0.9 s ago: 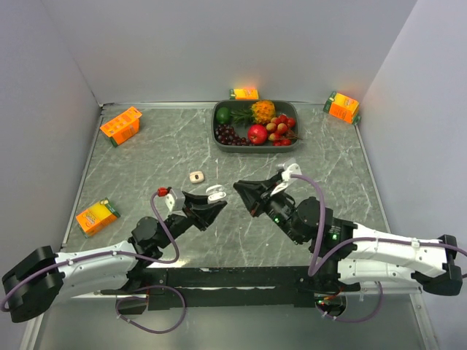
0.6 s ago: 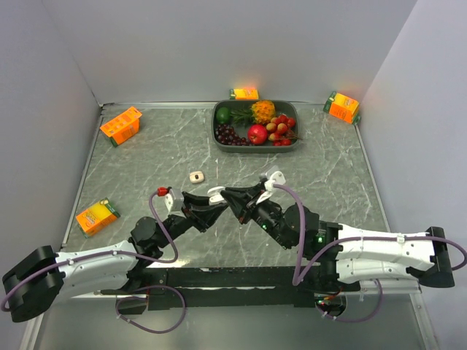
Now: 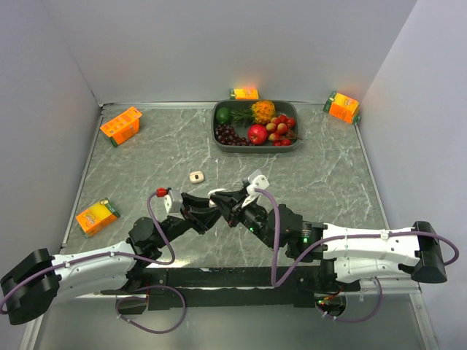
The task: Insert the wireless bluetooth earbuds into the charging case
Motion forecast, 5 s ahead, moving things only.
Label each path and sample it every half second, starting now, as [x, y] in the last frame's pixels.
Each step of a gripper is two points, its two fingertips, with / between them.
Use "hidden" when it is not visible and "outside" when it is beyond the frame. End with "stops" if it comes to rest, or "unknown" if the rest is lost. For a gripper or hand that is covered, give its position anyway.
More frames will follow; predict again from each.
robot's right gripper: [213, 194]/[213, 193] [211, 193]/[212, 193] [209, 193]/[209, 193] [210, 193]/[210, 192] [211, 194]/[211, 194] [208, 199]/[216, 193] [209, 196]/[219, 189] [217, 188]/[223, 185] [219, 201]/[219, 201] [213, 204]/[213, 204] [213, 202]/[213, 202]

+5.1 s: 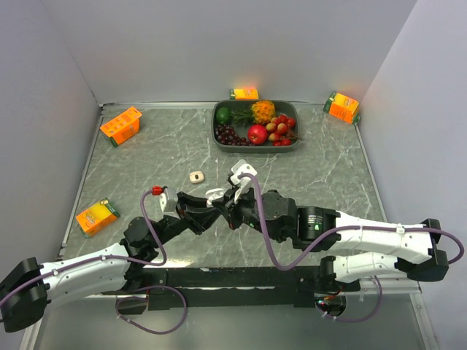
white charging case: [215, 196] [215, 196] [215, 196] [215, 196] [214, 197] [214, 200] [213, 204] [223, 199] [237, 192] [242, 190] [242, 190]
robot's left gripper: [223, 201]/[226, 206] [223, 200]/[226, 206] [223, 200]/[226, 206] [223, 201]/[226, 207] [222, 201]/[224, 206] [221, 202]/[224, 208] [220, 204]/[223, 210] [222, 201]/[226, 206] [238, 201]/[243, 201] [241, 197]/[246, 197] [233, 200]/[243, 198]
robot's right gripper: [213, 201]/[213, 201] [213, 199]/[213, 199] [214, 198]/[214, 198] [214, 198]/[214, 198] [222, 192]/[222, 192] [210, 175]/[214, 173] [211, 189]/[212, 189] [232, 187]/[236, 185] [251, 193]/[257, 191] [256, 195]/[262, 194] [259, 195]/[266, 193]

